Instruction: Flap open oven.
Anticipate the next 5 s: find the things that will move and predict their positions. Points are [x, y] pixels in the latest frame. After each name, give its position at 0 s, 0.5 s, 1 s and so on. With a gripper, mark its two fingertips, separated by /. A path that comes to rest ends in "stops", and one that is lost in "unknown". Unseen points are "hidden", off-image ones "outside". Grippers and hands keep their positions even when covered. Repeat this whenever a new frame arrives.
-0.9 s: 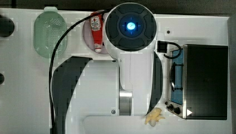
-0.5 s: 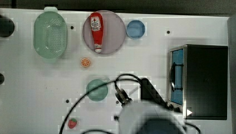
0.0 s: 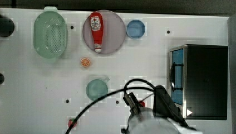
blue toaster oven door: [177, 76] [177, 76] [177, 76] [177, 76] [177, 76] [177, 76] [176, 76] [170, 76] [164, 76] [157, 76] [157, 76]
gripper: [142, 117]/[134, 102] [148, 99]/[143, 92] [172, 88]/[166, 84] [191, 82]/[184, 80] [185, 79]/[179, 78] [183, 80]/[177, 79] [182, 79]/[175, 78] [169, 78]/[163, 78] [151, 77]/[146, 78] [143, 81]/[139, 82] [138, 78]/[133, 75]

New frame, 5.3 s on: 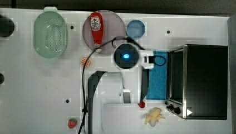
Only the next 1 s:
gripper: [133, 64]/[129, 60] [141, 71]/[135, 64] [141, 76]/[135, 68]

